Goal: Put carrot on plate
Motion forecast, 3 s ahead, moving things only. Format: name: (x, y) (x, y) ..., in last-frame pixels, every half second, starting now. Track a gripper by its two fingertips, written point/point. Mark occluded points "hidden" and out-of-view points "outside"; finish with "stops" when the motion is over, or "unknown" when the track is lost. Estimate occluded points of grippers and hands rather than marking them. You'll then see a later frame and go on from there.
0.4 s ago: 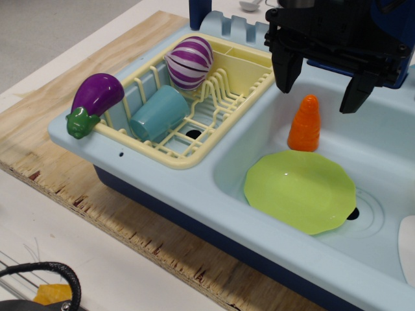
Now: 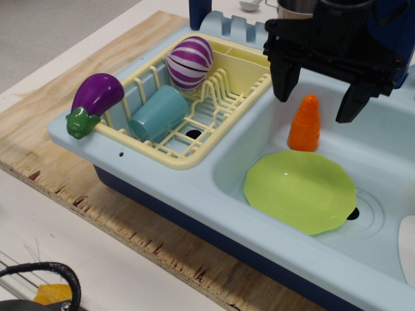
orange toy carrot: (305, 126) (305, 126) (305, 126) (305, 126) (309, 121) (314, 115) (316, 111)
black robot gripper: (282, 100)/(343, 121) (284, 104)/(341, 123) (285, 107)/(339, 126) (287, 111)/(337, 128) (293, 108)/(336, 123) (300, 104)/(336, 117) (304, 102)/(335, 113)

